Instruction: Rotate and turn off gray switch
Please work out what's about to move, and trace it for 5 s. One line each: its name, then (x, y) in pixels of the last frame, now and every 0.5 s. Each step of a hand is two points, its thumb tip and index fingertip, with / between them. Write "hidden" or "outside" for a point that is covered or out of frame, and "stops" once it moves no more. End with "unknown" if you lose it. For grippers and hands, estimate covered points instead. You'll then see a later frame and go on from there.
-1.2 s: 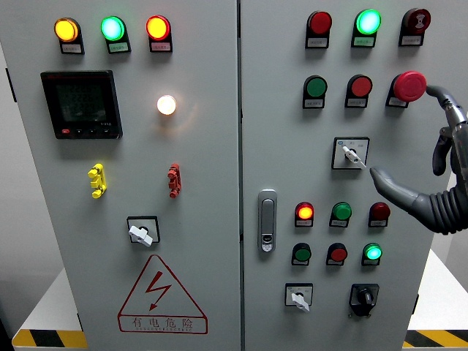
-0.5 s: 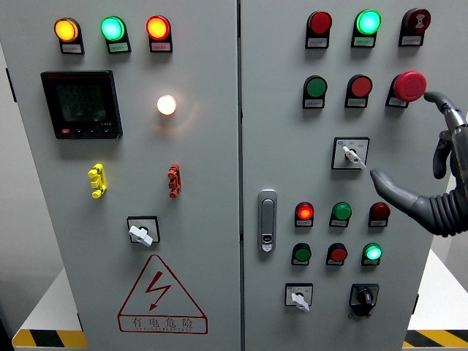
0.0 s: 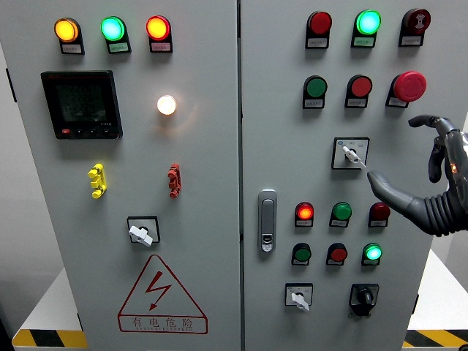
gray robot hand: (369, 173)/(410, 123) (361, 174)/(397, 149) (346, 173)/(381, 157) (337, 171)/(372, 158) (333, 168)/(369, 157) (330, 165)/(366, 156) (329, 167)/(365, 162) (327, 167)/(364, 164) (331, 163)/(363, 165) (336, 159)/(362, 167) (339, 155)/(361, 166)

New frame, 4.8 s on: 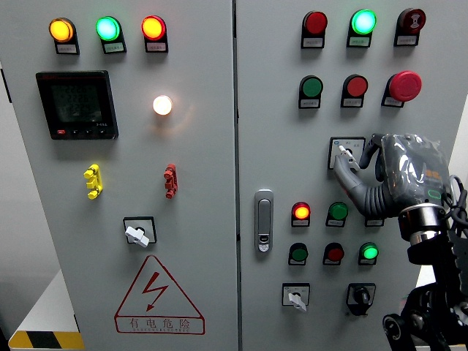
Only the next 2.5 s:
gray robot hand: (338, 156)/(361, 167) (341, 154)/(361, 166) (346, 151)/(360, 167) (352, 149)/(366, 158) (346, 171)/(377, 152) (345, 195)/(389, 137)

